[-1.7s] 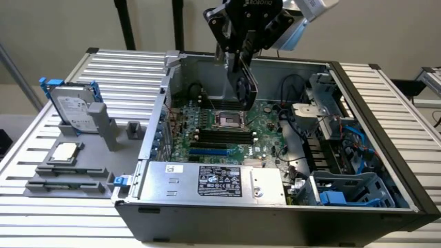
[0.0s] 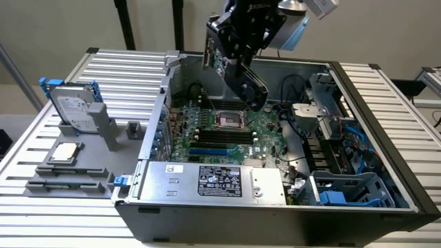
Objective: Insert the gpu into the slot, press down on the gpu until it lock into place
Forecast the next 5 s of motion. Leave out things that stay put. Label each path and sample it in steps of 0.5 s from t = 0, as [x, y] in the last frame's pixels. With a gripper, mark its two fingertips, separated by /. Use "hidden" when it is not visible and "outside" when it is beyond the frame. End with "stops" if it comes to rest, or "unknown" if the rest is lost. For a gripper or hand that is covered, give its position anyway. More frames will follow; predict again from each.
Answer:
graphics card: [236, 76] [236, 77] [236, 78] [236, 79] [236, 79] [235, 81] [235, 83] [234, 85] [233, 87] [232, 88] [231, 91]
gripper: [240, 68]/[233, 71] [240, 69]/[234, 73] [241, 70]/[235, 74] [241, 71]/[236, 75] [241, 73]/[237, 77] [241, 75]/[237, 79] [240, 76]/[237, 81] [239, 77]/[237, 82] [238, 78]/[237, 84] [238, 80]/[237, 86] [237, 83]/[237, 89]

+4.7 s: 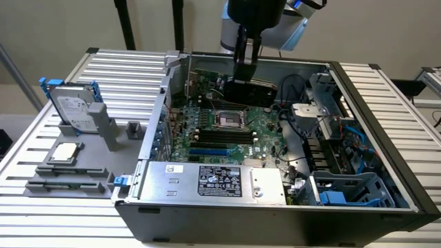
graphics card: [232, 89] [230, 93] [229, 97] [227, 101] [224, 106] [220, 109] [217, 112] [217, 114] [216, 115] stops
gripper: [237, 81]/[237, 87] [236, 84]/[237, 90] [235, 89]/[236, 94] [234, 96]/[234, 102] [231, 98]/[231, 104] [226, 100]/[226, 107] [223, 104]/[224, 110] [223, 106]/[223, 112] stops

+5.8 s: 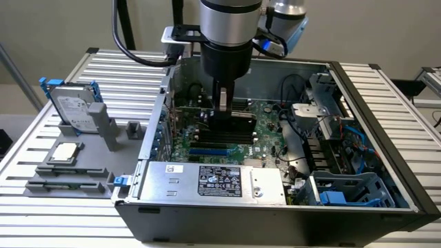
graphics card: [214, 120] [214, 122] [214, 124] [213, 126] [213, 129] [212, 132] [211, 135] [210, 137] stops
gripper: [223, 112]/[223, 118] [223, 113]/[222, 119] [222, 115]/[222, 121] [222, 118]/[222, 124] [222, 121]/[222, 127] [221, 124]/[221, 130] [220, 126]/[220, 132] [219, 128]/[219, 134] stops

